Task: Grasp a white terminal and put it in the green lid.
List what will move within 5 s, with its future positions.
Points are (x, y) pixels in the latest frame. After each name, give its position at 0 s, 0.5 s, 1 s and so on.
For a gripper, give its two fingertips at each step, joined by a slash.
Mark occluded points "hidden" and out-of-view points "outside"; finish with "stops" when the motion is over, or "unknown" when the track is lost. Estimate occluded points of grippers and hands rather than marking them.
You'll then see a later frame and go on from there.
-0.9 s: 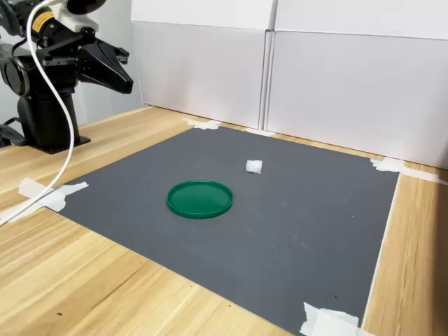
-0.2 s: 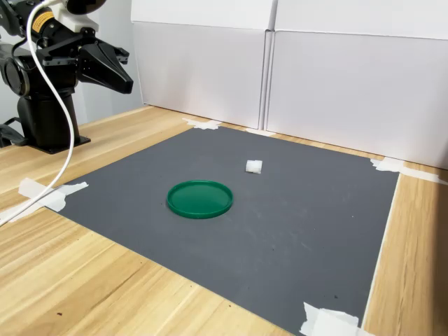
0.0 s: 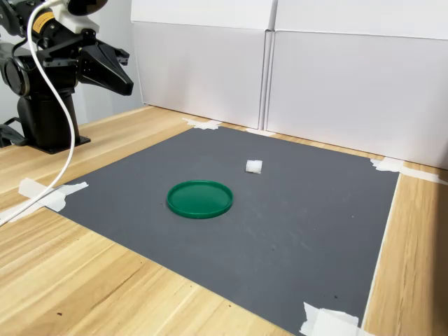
black robot gripper: (132, 87)/(130, 90) (141, 85)/(139, 86) (178, 69)/(176, 70) (230, 78)/(231, 80) (252, 100)/(254, 102) (247, 126)/(250, 128) (246, 121)/(264, 126) (243, 128)/(271, 136) (243, 143)/(271, 153) (243, 155)/(269, 166) (244, 159)/(270, 169)

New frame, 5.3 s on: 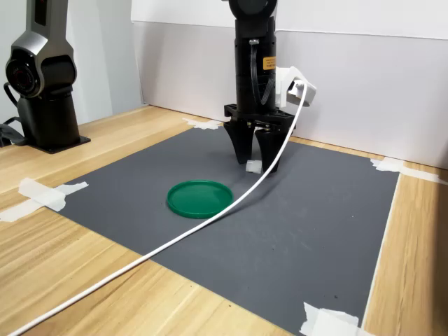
small white terminal block: (254, 167) (259, 157) (264, 148) (262, 145) (229, 166) (196, 186) (199, 190) (202, 194) stops
black robot gripper: (244, 162)/(270, 171) (251, 153)/(273, 161) (258, 145)/(276, 152) (258, 142)/(272, 149) (226, 162)/(240, 171) (194, 182)/(208, 192) (196, 180)/(213, 195) (199, 179)/(219, 197) (225, 143)/(239, 153) (244, 117)/(254, 120) outside

